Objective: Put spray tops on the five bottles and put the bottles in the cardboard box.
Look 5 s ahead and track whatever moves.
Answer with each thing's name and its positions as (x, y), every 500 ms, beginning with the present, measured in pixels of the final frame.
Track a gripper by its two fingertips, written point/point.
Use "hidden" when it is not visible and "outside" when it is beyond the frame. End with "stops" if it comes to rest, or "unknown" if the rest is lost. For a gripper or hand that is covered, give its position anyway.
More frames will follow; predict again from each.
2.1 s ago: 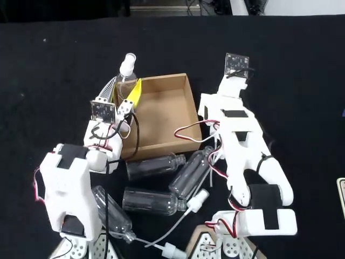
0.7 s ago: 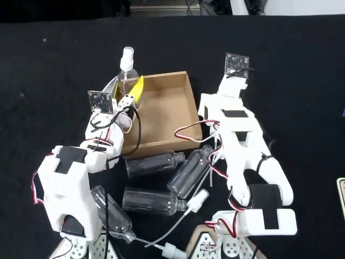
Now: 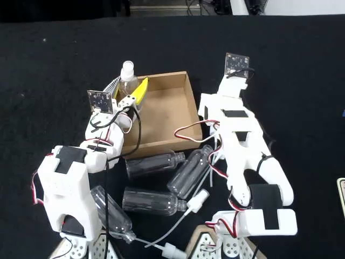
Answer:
clear bottle with spray top: (129, 88) (126, 81) (125, 83) (125, 88) (126, 90) stops
left gripper: (120, 76)/(148, 77) (115, 71)/(143, 71) (115, 71)/(143, 71) (116, 70)/(149, 74) (113, 70)/(151, 74) (111, 80)/(149, 82) (111, 106)/(148, 104) (108, 122)/(141, 118) (103, 123)/(125, 119) (103, 132)/(128, 128) (109, 135)/(123, 133)

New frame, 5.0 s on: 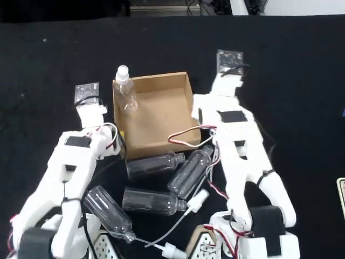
left gripper: (109, 135)/(123, 133) (110, 133)/(123, 131) (111, 131)/(123, 129) (110, 133)/(121, 131) (108, 133)/(118, 132) (107, 135)/(116, 134) (107, 137)/(115, 135) (106, 134)/(118, 133) (97, 130)/(115, 128) (85, 152)/(107, 149) (86, 195)/(111, 187)
right gripper: (215, 119)/(225, 119) (209, 119)/(220, 119) (201, 121)/(212, 120) (200, 121)/(211, 121) (199, 126)/(210, 125) (199, 128)/(209, 128) (198, 129)/(209, 129) (200, 128)/(210, 128) (206, 130)/(217, 129) (216, 136)/(227, 136) (222, 138)/(233, 138)

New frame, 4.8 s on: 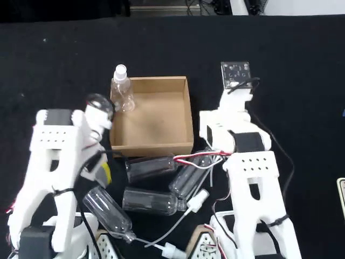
clear plastic bottle: (110, 213) (110, 214) (106, 212) (102, 211) (99, 209) (94, 205) (70, 198) (46, 182) (43, 178) (34, 178) (26, 179)
clear plastic bottle: (153, 202) (153, 202) (153, 201) (153, 201) (155, 199) (157, 196) stops
white spray top: (164, 249) (164, 249) (164, 247) (163, 245) (164, 242) (164, 238) stops
left gripper: (85, 186)/(109, 181) (89, 209)/(113, 196) (87, 213)/(106, 198) (85, 216)/(99, 200) (88, 211)/(98, 205) (92, 196)/(98, 213) (62, 189)/(73, 204) (38, 171)/(57, 178) (36, 166)/(58, 174) (28, 168)/(51, 176) (22, 173)/(47, 183)

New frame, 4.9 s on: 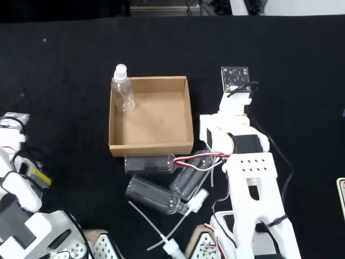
clear plastic bottle: (30, 178) (12, 181) (3, 186) (6, 190) (9, 191) (12, 193) (23, 189) (44, 177) (65, 163) (68, 162) (68, 162)
left gripper: (25, 172)/(51, 182) (9, 179)/(29, 187) (0, 182)/(19, 191) (1, 182)/(26, 193) (3, 184)/(29, 198) (7, 186)/(31, 202) (16, 180)/(40, 192) (36, 161)/(59, 162) (54, 144)/(78, 145) (57, 142)/(81, 144) (57, 142)/(81, 144)
right gripper: (222, 141)/(233, 141) (222, 141)/(233, 141) (222, 141)/(233, 141) (222, 141)/(233, 141) (222, 141)/(233, 141) (222, 141)/(233, 141) (227, 143)/(238, 142) (238, 146)/(250, 145) (258, 150)/(276, 154) (229, 141)/(251, 149) (221, 144)/(242, 155)

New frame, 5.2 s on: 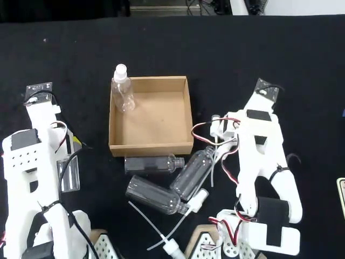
clear plastic bottle: (68, 162) (67, 162) (67, 162) (67, 162) (67, 162) (67, 162) (67, 162) (67, 162) (67, 162) (62, 152) (57, 141)
white spray top: (215, 162) (218, 163) (222, 158) (231, 136) (238, 132) (242, 134) (245, 137) (244, 136) (240, 134) (234, 112) (228, 90)
left gripper: (57, 142)/(81, 144) (57, 143)/(81, 144) (57, 143)/(81, 145) (57, 143)/(82, 145) (57, 143)/(82, 145) (57, 143)/(82, 145) (57, 143)/(82, 145) (57, 143)/(82, 145) (57, 143)/(82, 145) (50, 136)/(78, 135) (43, 130)/(73, 125)
right gripper: (221, 144)/(242, 155) (222, 147)/(238, 156) (223, 145)/(235, 151) (226, 124)/(240, 126) (228, 125)/(242, 121) (232, 128)/(246, 124) (236, 130)/(250, 127) (234, 129)/(248, 126) (231, 127)/(245, 124) (223, 102)/(241, 99) (215, 77)/(238, 75)

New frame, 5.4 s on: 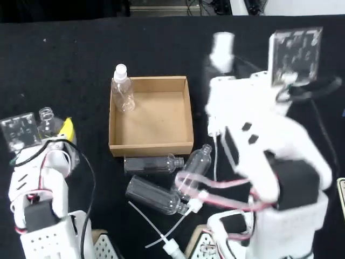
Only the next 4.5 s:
clear plastic bottle: (53, 132) (82, 127) (86, 123) (96, 114) (100, 112) stops
white spray top: (223, 73) (187, 49) (154, 48) (147, 46) (142, 43) (129, 48) (112, 56) (102, 60) (97, 61) (93, 62)
left gripper: (38, 124)/(70, 118) (70, 118)/(100, 115) (74, 113)/(104, 111) (84, 100)/(114, 101) (88, 97)/(118, 99) stops
right gripper: (208, 57)/(235, 55) (171, 36)/(202, 31) (138, 37)/(165, 30) (130, 35)/(157, 28) (126, 33)/(152, 25) (112, 38)/(139, 31) (94, 50)/(121, 39) (85, 55)/(110, 43) (80, 56)/(104, 45) (76, 58)/(98, 47)

